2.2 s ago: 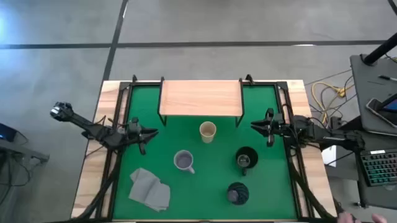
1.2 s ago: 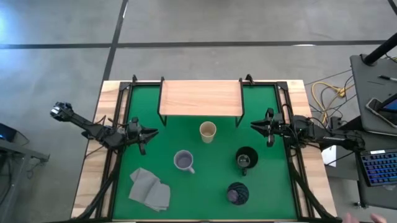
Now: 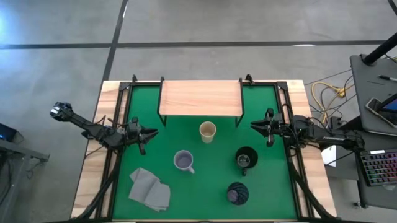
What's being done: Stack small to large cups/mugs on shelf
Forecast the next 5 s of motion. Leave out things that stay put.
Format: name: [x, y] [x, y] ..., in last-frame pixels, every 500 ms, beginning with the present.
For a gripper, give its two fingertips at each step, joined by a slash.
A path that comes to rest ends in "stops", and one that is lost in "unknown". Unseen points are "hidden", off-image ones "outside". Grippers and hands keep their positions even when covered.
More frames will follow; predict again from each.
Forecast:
robot's right gripper: [250, 125]/[250, 123] [250, 125]/[250, 123] [253, 119]/[253, 118] [278, 101]/[276, 100] [282, 94]/[280, 93] [270, 97]/[268, 95] [260, 123]/[263, 121] [263, 146]/[266, 145] [256, 155]/[261, 155] [252, 158]/[257, 158] [256, 157]/[256, 157]

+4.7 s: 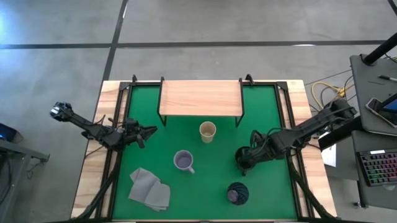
black mug: [246, 159] [245, 151] [238, 127] [231, 103] [229, 92] stops
robot's left gripper: [156, 128]/[157, 129] [156, 128]/[157, 129] [156, 128]/[157, 129] [156, 128]/[157, 129] [156, 128]/[157, 129] [156, 128]/[157, 129] [156, 128]/[157, 129] [156, 126]/[156, 127] [156, 133]/[157, 134] [169, 151]/[172, 153] [176, 156]/[180, 158]
robot's right gripper: [254, 158]/[259, 158] [253, 153]/[253, 153] [243, 124]/[244, 124] [234, 93]/[235, 93] [237, 89]/[237, 89] [239, 91]/[241, 91] [237, 88]/[242, 87] [244, 91]/[249, 89] [257, 103]/[262, 101] [269, 116]/[274, 114] [268, 142]/[270, 140]

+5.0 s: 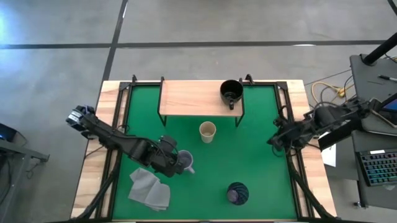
lavender mug: [184, 161] [184, 161] [184, 161] [184, 161] [183, 161] [183, 161] [184, 150] [185, 131] [194, 100] [204, 96] [207, 95]
robot's left gripper: [176, 156]/[181, 159] [172, 152]/[177, 155] [172, 152]/[177, 155] [173, 155]/[178, 157] [176, 164]/[181, 164] [175, 161]/[176, 161] [178, 150]/[178, 150] [177, 125]/[177, 125] [186, 90]/[186, 90] [197, 90]/[197, 90] [199, 85]/[199, 85]
robot's right gripper: [266, 142]/[267, 141] [263, 139]/[265, 138] [263, 138]/[267, 136] [263, 138]/[266, 136] [263, 138]/[266, 136] [263, 138]/[266, 136] [263, 137]/[266, 136] [264, 136]/[267, 135] [263, 135]/[266, 134] [260, 133]/[264, 132] [259, 134]/[263, 133]

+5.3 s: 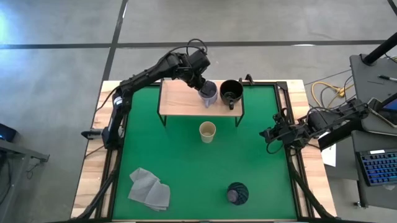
robot's left gripper: [201, 85]/[201, 85] [202, 84]/[204, 85] [198, 85]/[199, 86] [185, 115]/[187, 116] [191, 127]/[193, 128] [198, 129]/[201, 130] [200, 128]/[205, 130] [193, 123]/[201, 125] [198, 128]/[205, 130] [196, 129]/[203, 132] [201, 131]/[202, 132]

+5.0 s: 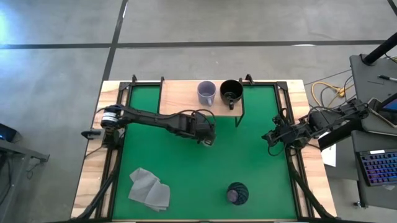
beige paper cup: [207, 136] [198, 131] [186, 113] [182, 100] [184, 93] [187, 92] [186, 92] [186, 92] stops
robot's left gripper: [201, 131]/[202, 132] [190, 124]/[190, 124] [173, 104]/[173, 104] [175, 91]/[175, 91] [175, 87]/[175, 87] [178, 85]/[178, 85] [178, 85]/[179, 85] [179, 84]/[180, 84] [178, 84]/[181, 85] [178, 84]/[182, 85] [176, 81]/[180, 82]

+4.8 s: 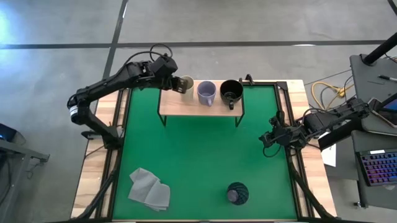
robot's left gripper: [176, 81]/[180, 83] [178, 87]/[182, 89] [189, 135]/[191, 139] [187, 152]/[190, 156] [187, 168]/[190, 172] [194, 176]/[196, 179] [195, 177]/[197, 181] [208, 174]/[209, 177] [214, 165]/[217, 171] [199, 160]/[202, 166] [187, 165]/[190, 171]
robot's right gripper: [259, 138]/[263, 137] [258, 146]/[261, 144] [256, 168]/[258, 165] [260, 181]/[261, 178] [257, 189]/[258, 187] [247, 195]/[247, 195] [240, 191]/[240, 191] [250, 184]/[251, 184] [251, 181]/[255, 178] [251, 179]/[255, 174] [239, 185]/[243, 179]

